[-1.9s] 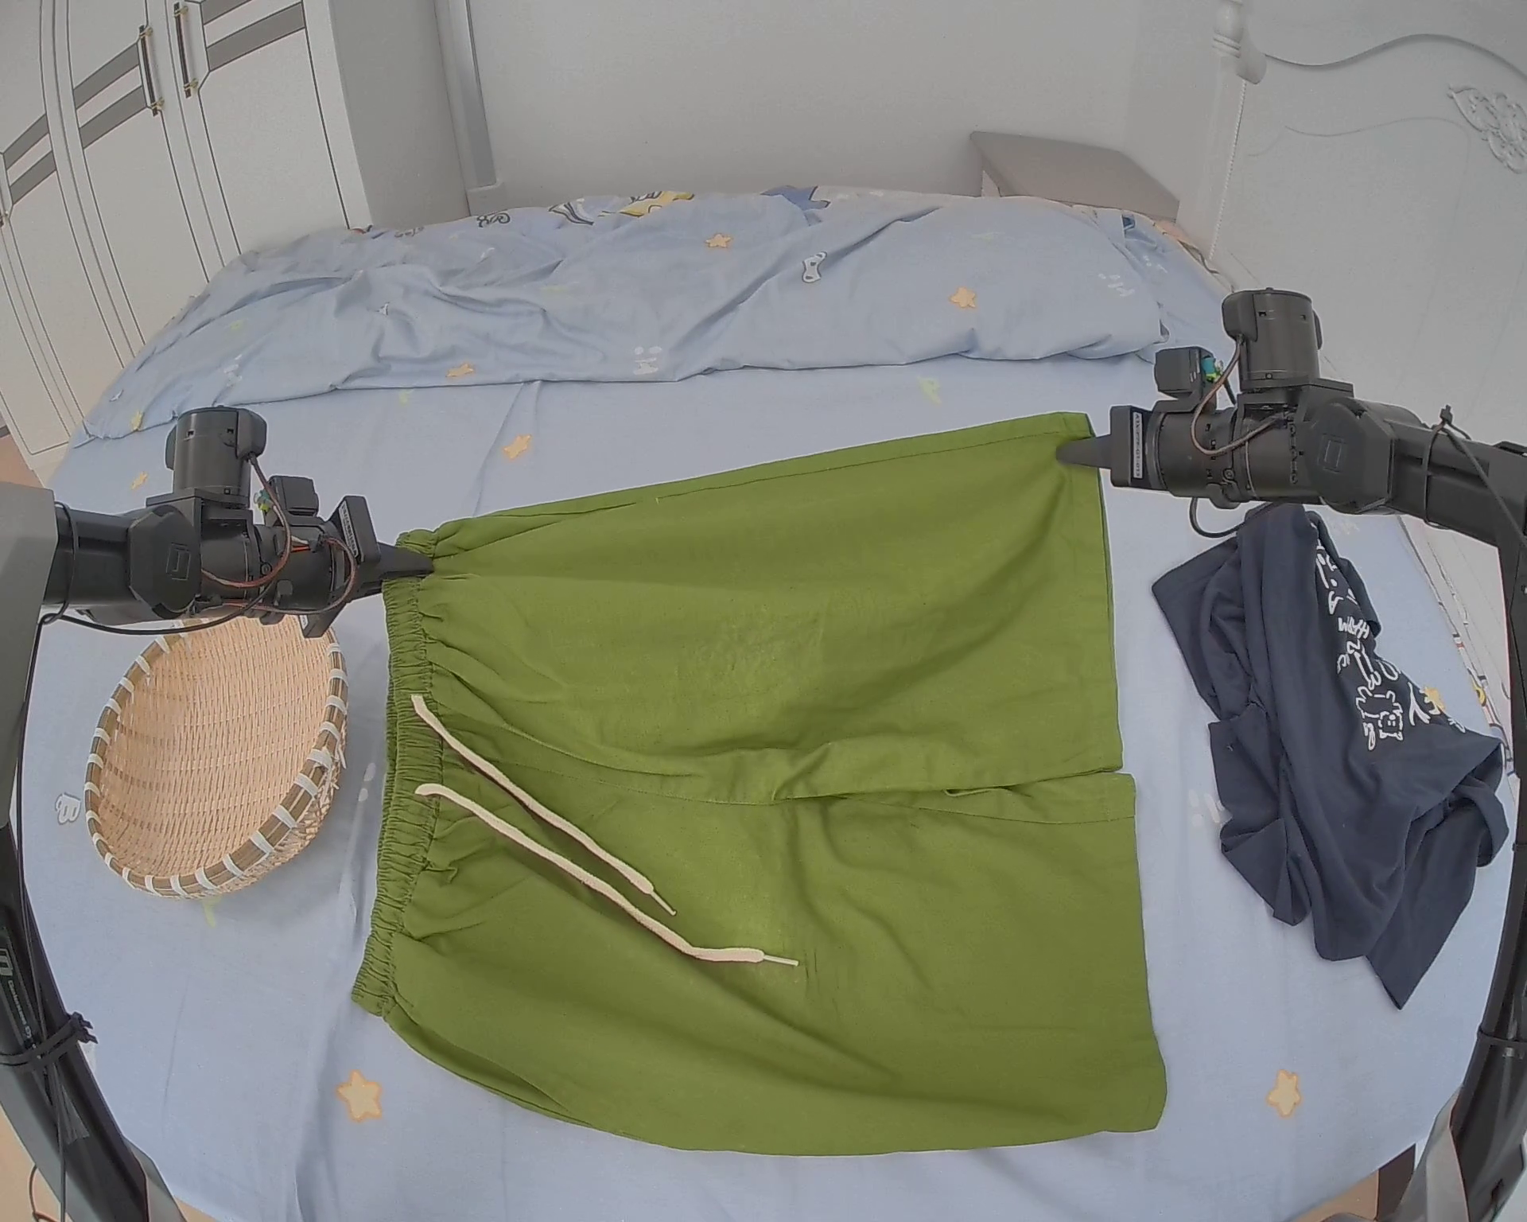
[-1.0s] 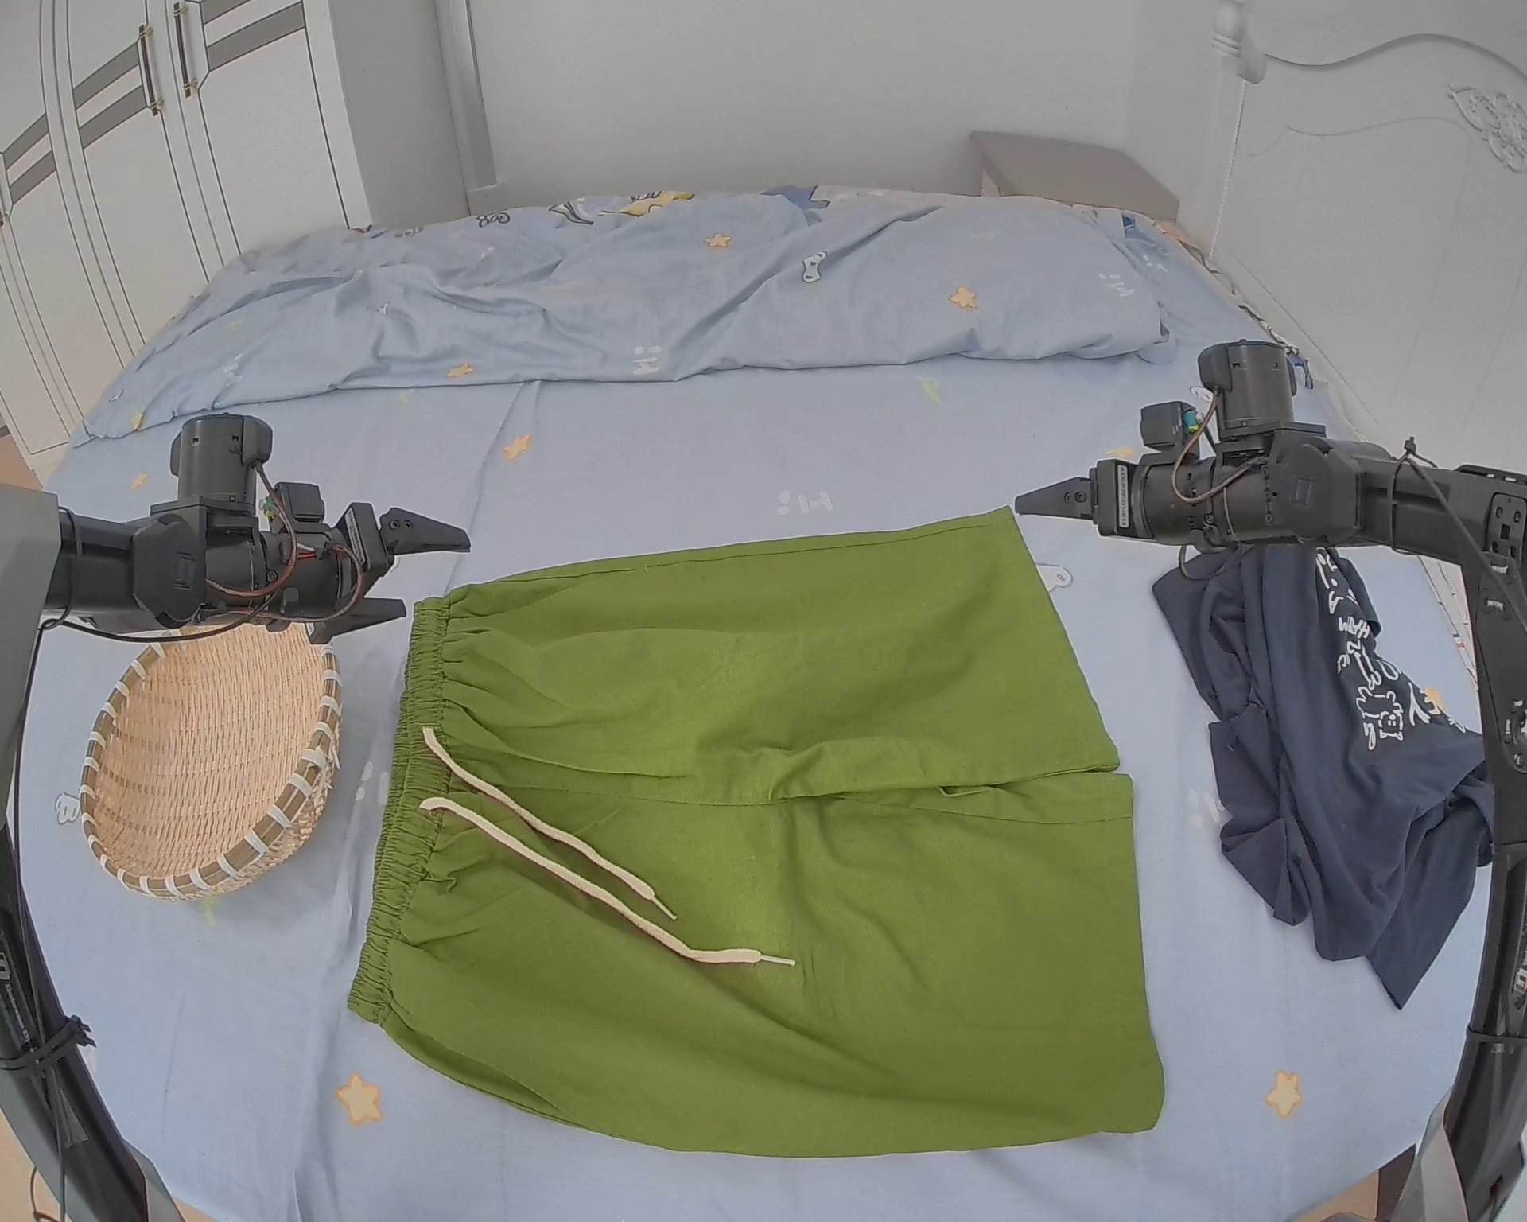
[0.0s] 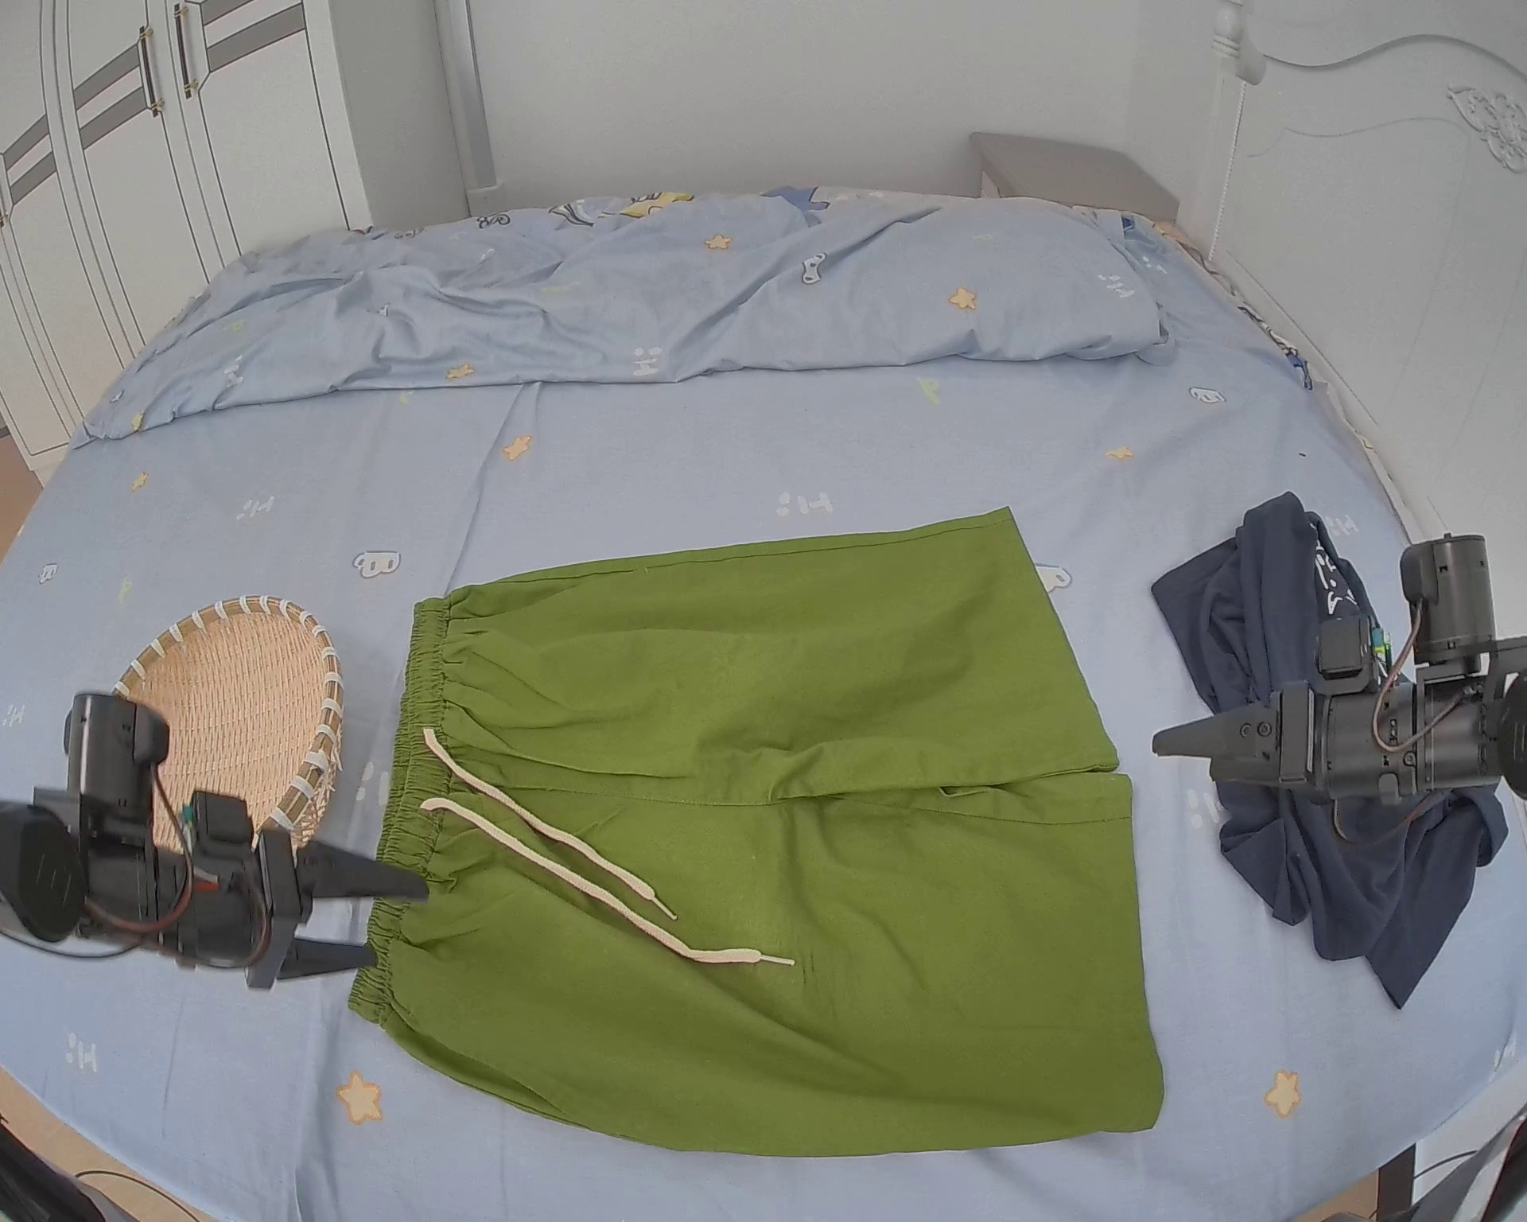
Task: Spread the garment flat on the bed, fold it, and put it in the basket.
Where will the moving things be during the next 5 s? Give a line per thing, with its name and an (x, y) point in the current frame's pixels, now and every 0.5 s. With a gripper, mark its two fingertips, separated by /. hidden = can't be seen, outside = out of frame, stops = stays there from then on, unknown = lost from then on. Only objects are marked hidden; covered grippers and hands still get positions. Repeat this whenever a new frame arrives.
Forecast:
robot's left gripper: (368, 942)/(414, 875) (352, 1049)/(392, 1026) (367, 1016)/(406, 988) (382, 996)/(423, 973) (386, 987)/(391, 984) (362, 1051)/(367, 1050) stops
robot's right gripper: (1150, 747)/(1204, 770) (1161, 815)/(1208, 826) (1163, 811)/(1209, 821) (1162, 816)/(1209, 825) (1160, 827)/(1207, 835) (1152, 1019)/(1204, 994) (1140, 1118)/(1194, 1079) (1093, 1166)/(1141, 1125) (1057, 1153)/(1106, 1116) (1051, 1143)/(1097, 1115) (1088, 1133)/(1092, 1131)

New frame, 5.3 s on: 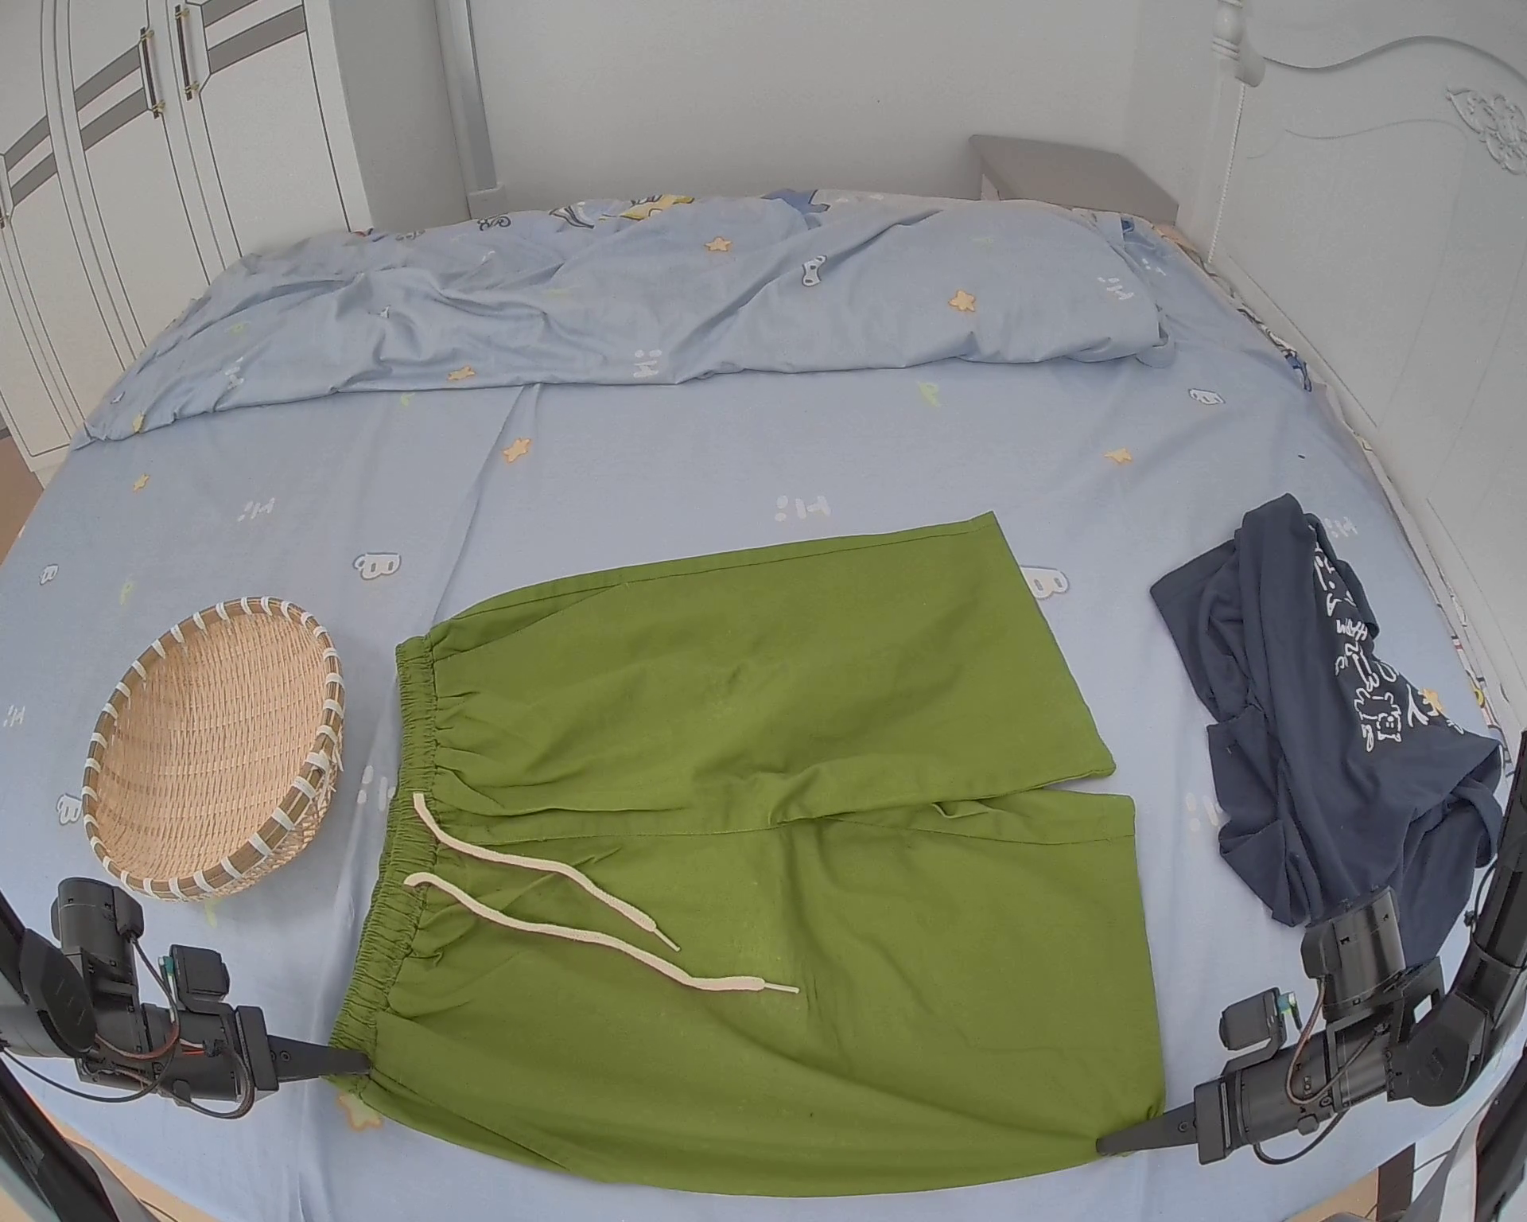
green shorts: (759, 869) (763, 909) (763, 924) (740, 823) (752, 764) (763, 735) (757, 715) (750, 711) (742, 719) stops
robot's left gripper: (351, 1054)/(355, 1052) (348, 1110)/(352, 1107) (350, 1139)/(354, 1135) (282, 986)/(285, 979) (282, 824)/(285, 815) (326, 727)/(329, 716) (326, 704)/(330, 694) (336, 699)/(340, 690) (343, 680)/(347, 670) (340, 717)/(376, 621) (386, 698)/(425, 598)
robot's right gripper: (1097, 1148)/(1101, 1146) (1143, 1204)/(1148, 1201) (1167, 1159)/(1171, 1156) (1184, 874)/(1187, 874) (1113, 634)/(1118, 637) (1075, 529)/(1080, 532) (1039, 505)/(1044, 509) (1020, 501)/(1025, 504) (1006, 511)/(1012, 514) (965, 524)/(1028, 556) (996, 604)/(1058, 632)

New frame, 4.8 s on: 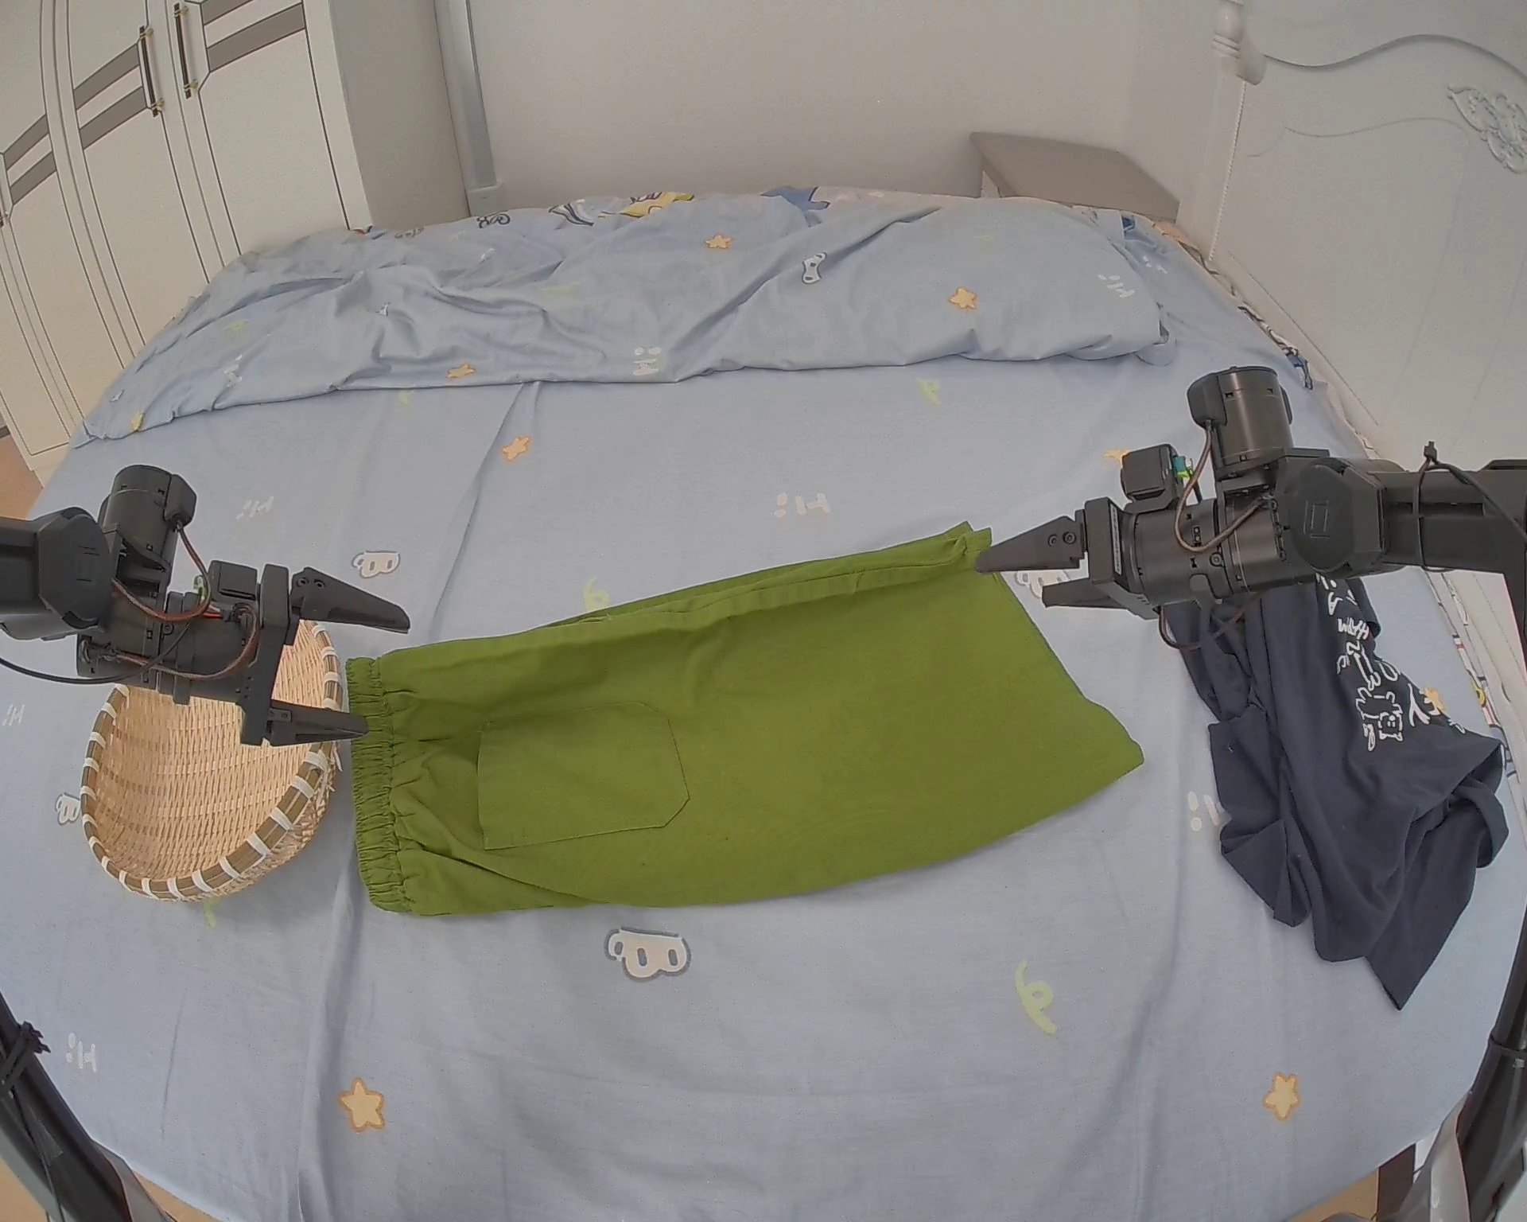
robot's left gripper: (360, 716)/(397, 616) (415, 666)/(463, 573) (432, 636)/(479, 547) (415, 625)/(459, 533) (410, 699)/(459, 602) (362, 736)/(406, 646) (339, 759)/(387, 678) (356, 786)/(425, 740) (375, 798)/(446, 756) (401, 779)/(467, 733) (431, 751)/(440, 742)
robot's right gripper: (975, 569)/(1038, 599) (1036, 625)/(1091, 647) (1066, 624)/(1115, 646) (1067, 623)/(1117, 645) (1062, 631)/(1112, 651) (1051, 644)/(1101, 660) (1045, 654)/(1095, 668) (1042, 658)/(1092, 671) (1041, 658)/(1091, 671) (1039, 661)/(1089, 674) (1049, 644)/(1098, 659)

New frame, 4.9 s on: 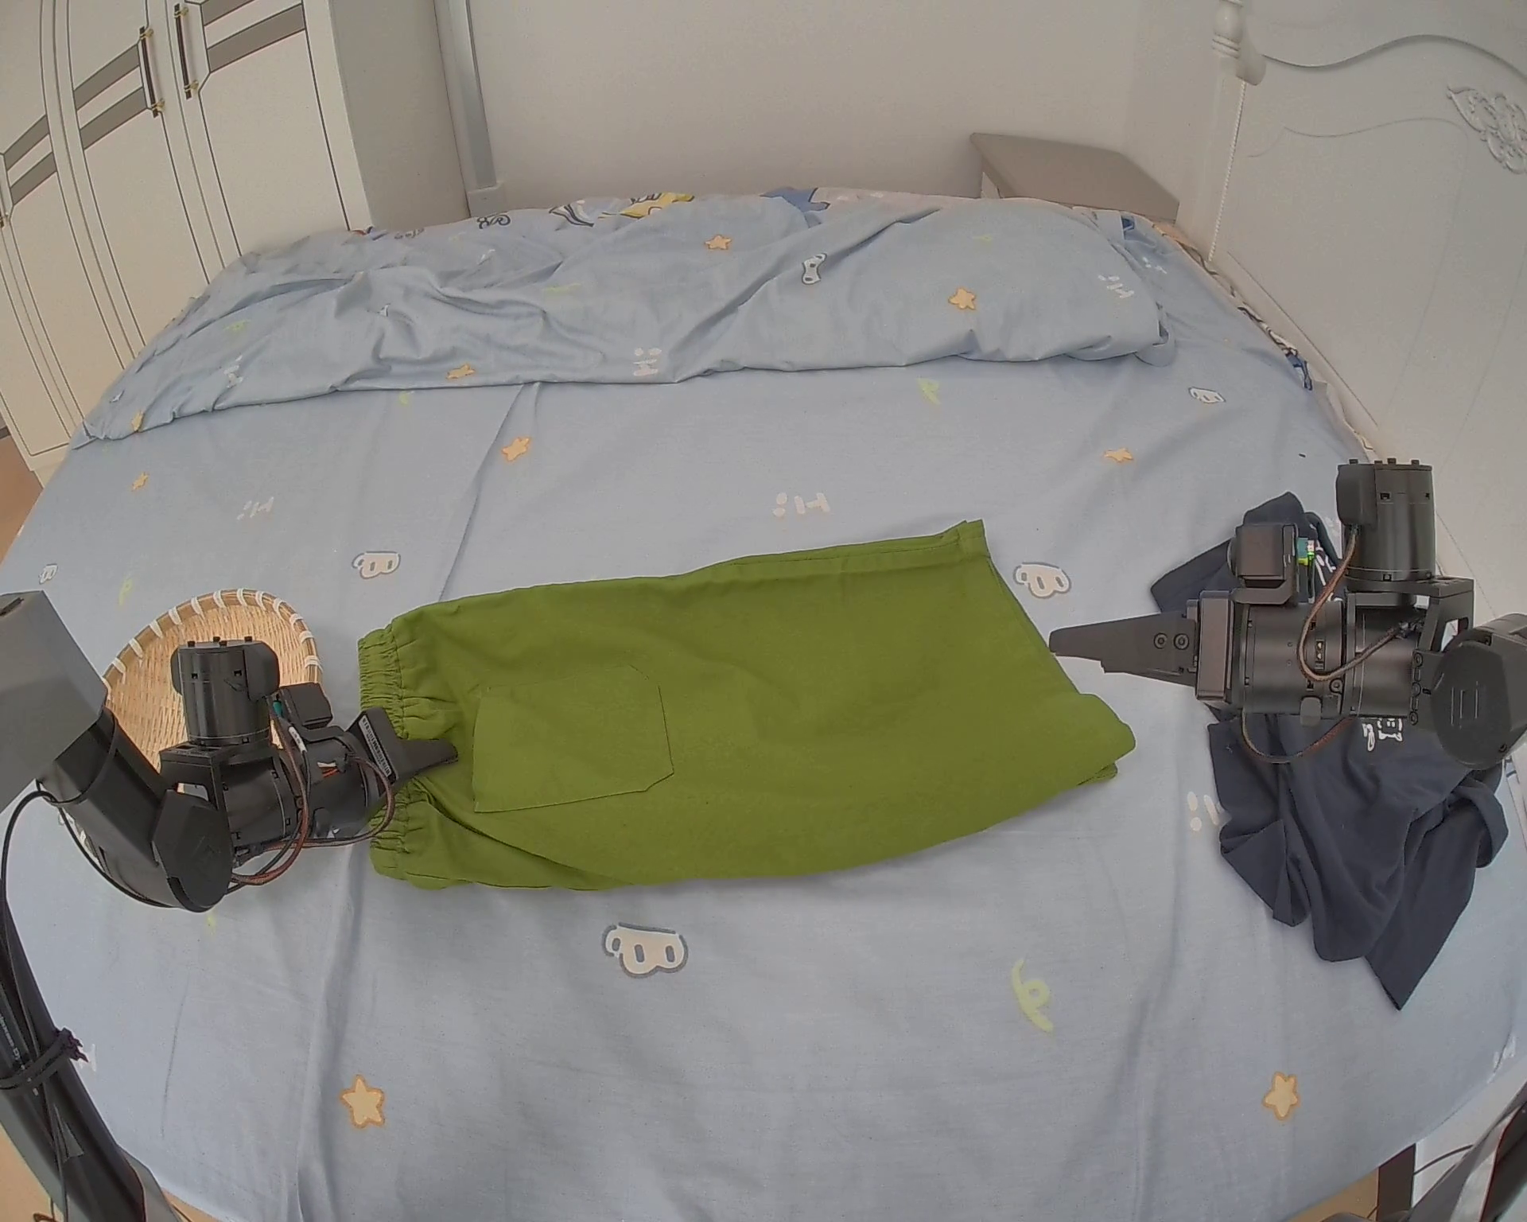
green shorts: (733, 716) (730, 716) (729, 715) (729, 714) (728, 714) (736, 739) (744, 764) (735, 854) (726, 944) (707, 997) (672, 995)
robot's left gripper: (432, 751)/(440, 743) (428, 741)/(437, 731) (428, 727)/(437, 717) (429, 726)/(439, 717) (428, 724)/(437, 715) (426, 729)/(435, 720) (422, 783)/(431, 772) (395, 888)/(405, 881) (372, 988)/(382, 981) (361, 987)/(371, 982) (284, 929)/(294, 924)
robot's right gripper: (1047, 646)/(1096, 661) (1051, 650)/(1105, 673) (1054, 715)/(1109, 739) (1036, 729)/(1080, 767) (1024, 734)/(1055, 778) (1071, 749)/(1075, 754) (1109, 754)/(1112, 759) (1136, 993)/(1139, 995) (1134, 1091)/(1136, 1089) (1120, 1092)/(1146, 1065) (1179, 861)/(1209, 857)

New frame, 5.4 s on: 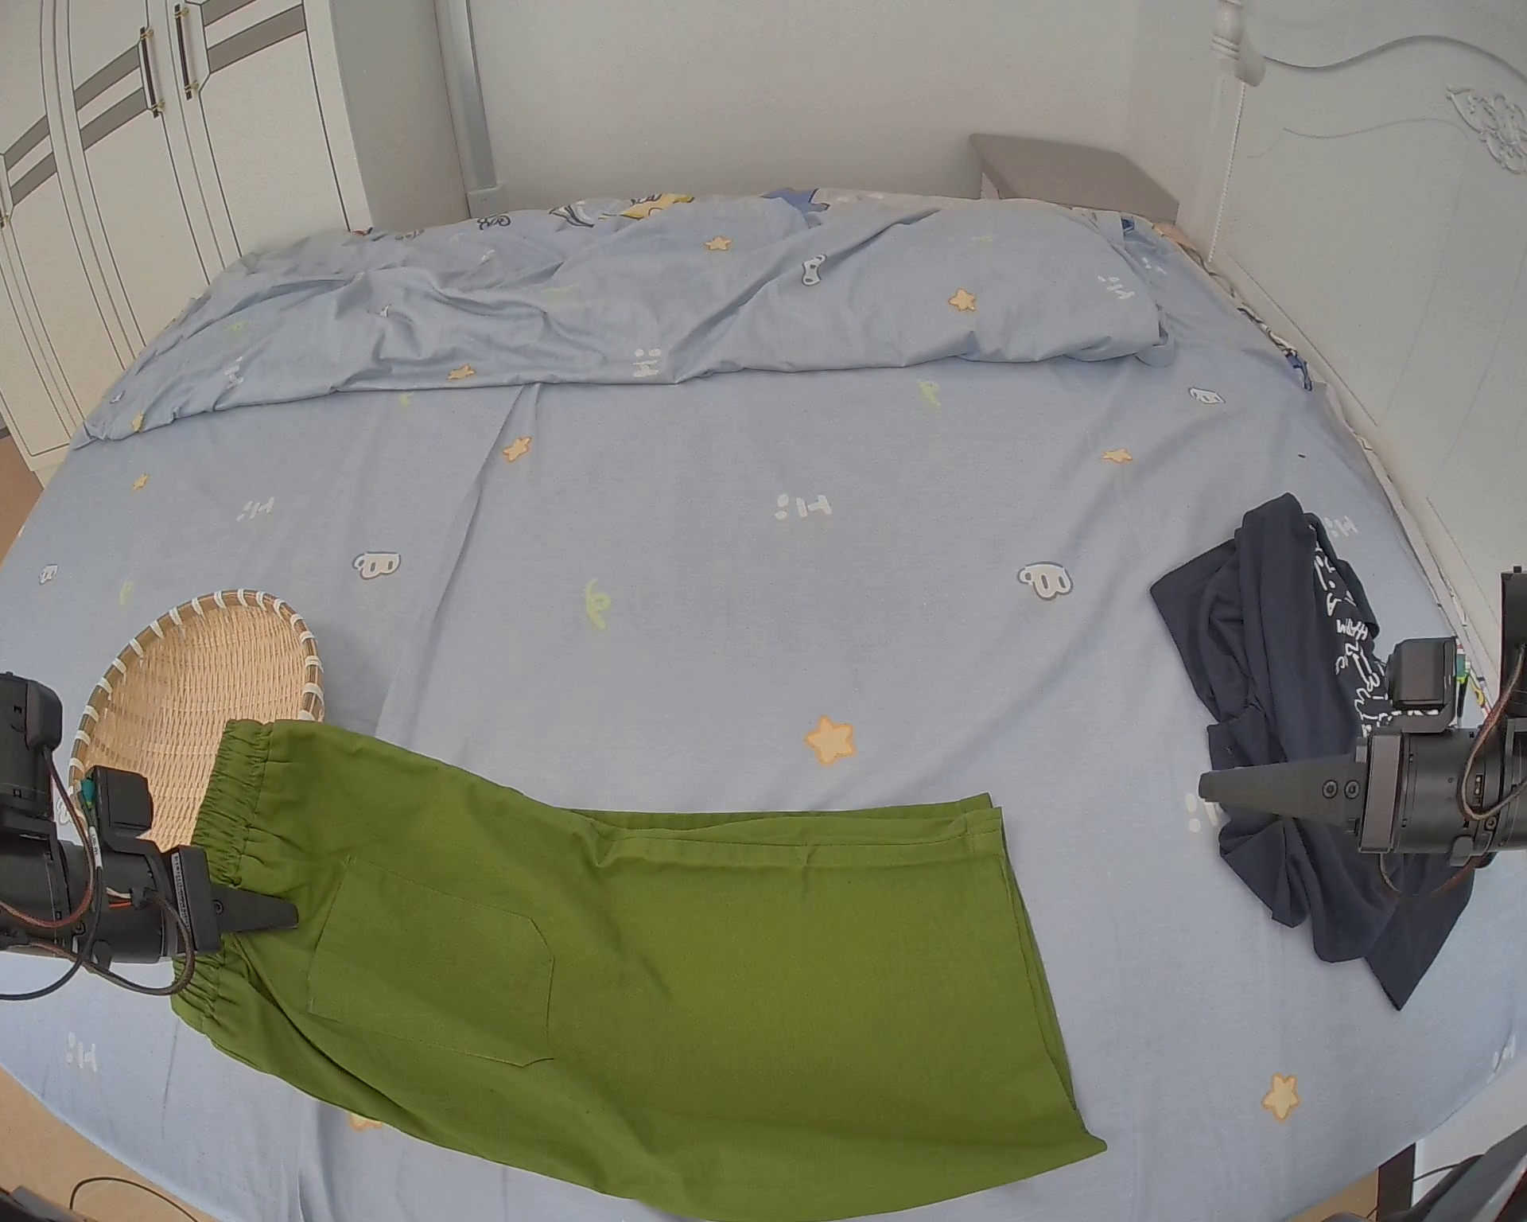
green shorts: (644, 993) (645, 981) (673, 990) (735, 974) (823, 990) (859, 1007) (862, 1010) (864, 1013) (870, 1015) (881, 1016) (887, 1019)
robot's left gripper: (273, 904)/(284, 901) (312, 876)/(324, 876) (390, 923)/(405, 931) (570, 885)/(591, 896) (816, 932)/(843, 942) (944, 965)/(971, 973) (954, 978)/(1114, 1021) (901, 886)/(1069, 874) (648, 844)/(757, 792) (682, 921)/(772, 873) (685, 967)/(766, 926)
robot's right gripper: (1197, 789)/(1228, 787) (1175, 815)/(1216, 803) (1171, 820)/(1212, 807) (1163, 826)/(1209, 811) (1160, 829)/(1207, 814) (1157, 830)/(1205, 816) (1152, 833)/(1202, 820) (1119, 870)/(1168, 843) (920, 963)/(989, 915) (940, 1182)/(1012, 1122) (990, 1186)/(1054, 1128)

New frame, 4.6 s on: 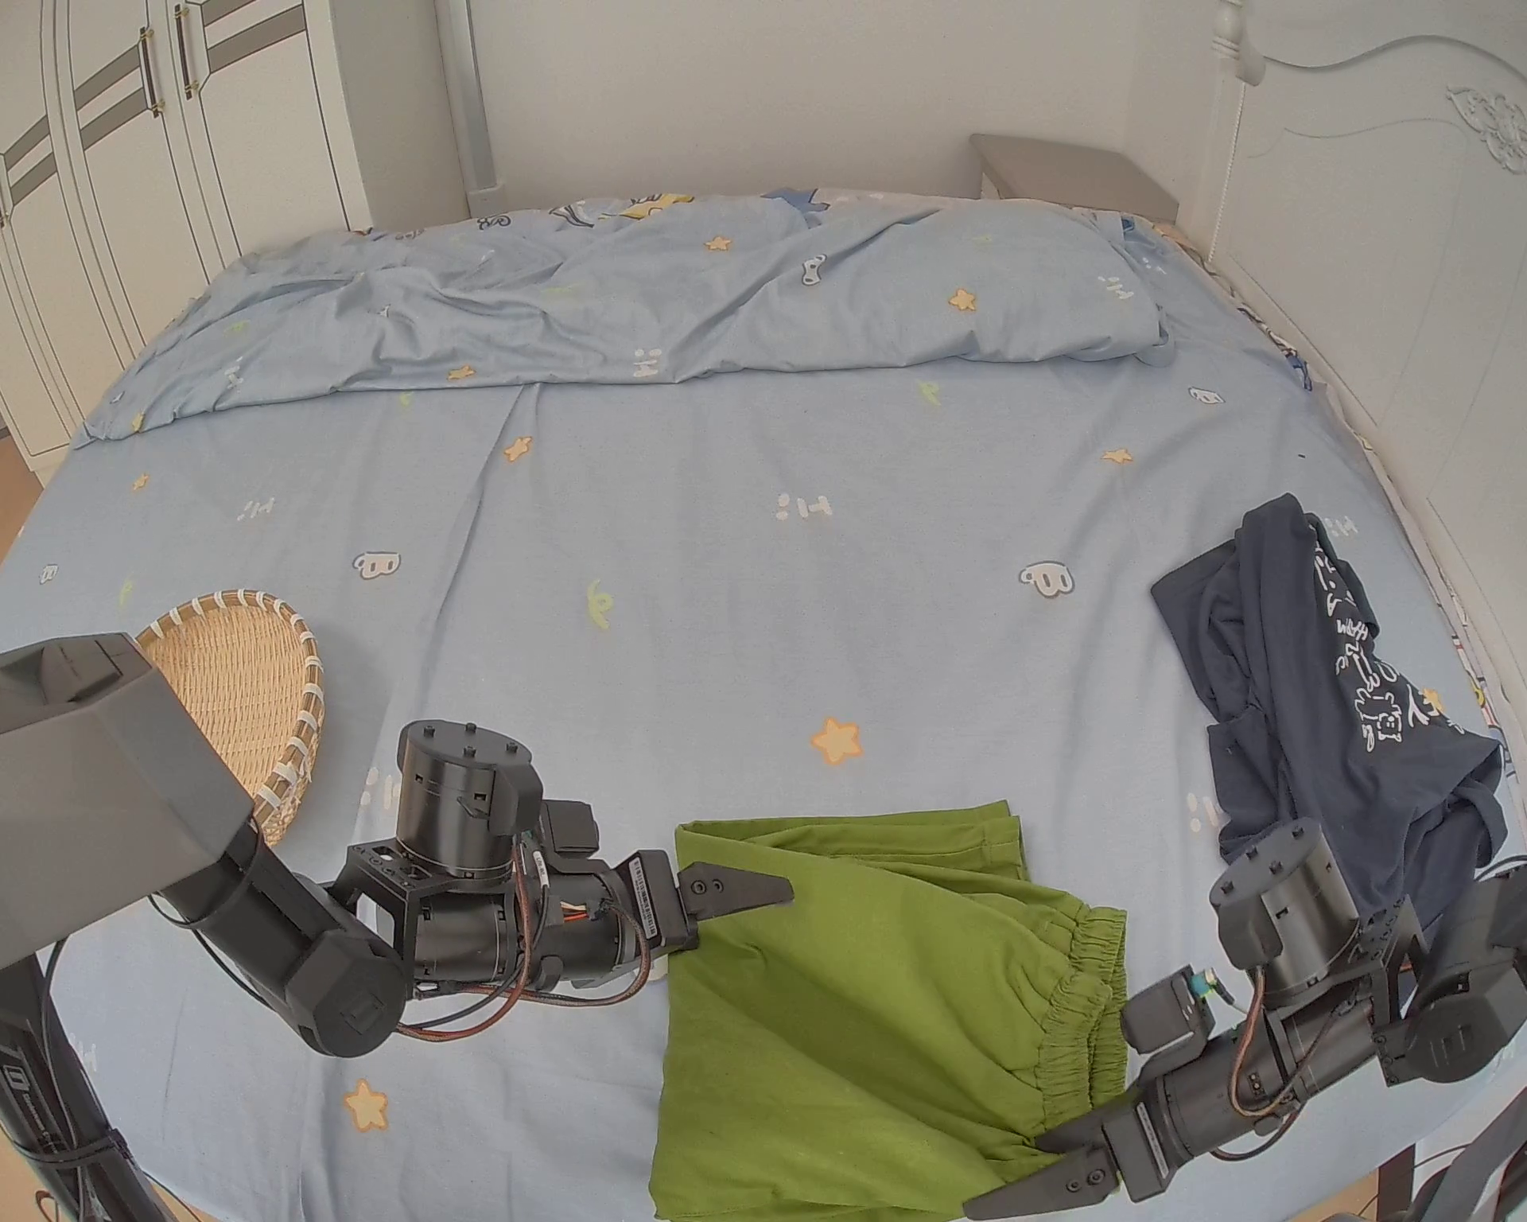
green shorts: (883, 1017) (887, 1019) (886, 1020) (888, 1021) (888, 1021) (889, 1016) (889, 1012) (867, 987) (810, 929) (763, 884) (752, 875)
woven basket: (196, 737) (196, 737) (196, 737) (196, 737) (196, 737) (196, 737) (196, 737) (196, 738) (197, 739) (211, 744) (266, 755)
robot's left gripper: (689, 930)/(779, 885) (674, 967)/(750, 924) (642, 967)/(713, 937) (669, 1026)/(748, 1015) (711, 1034)/(792, 1027) (760, 1043)/(841, 1026) (793, 1042)/(840, 1032) (787, 1013)/(796, 1008) (744, 915)/(755, 910) (705, 831)/(715, 823) (717, 835)/(727, 828)
robot's right gripper: (965, 1214)/(1035, 1152) (991, 1178)/(1055, 1121) (998, 1143)/(1059, 1087) (1022, 958)/(1078, 907) (1074, 877)/(1123, 839) (1085, 854)/(1133, 821) (1085, 853)/(1133, 820) (1100, 749)/(1150, 749) (1103, 723)/(1154, 731) stops

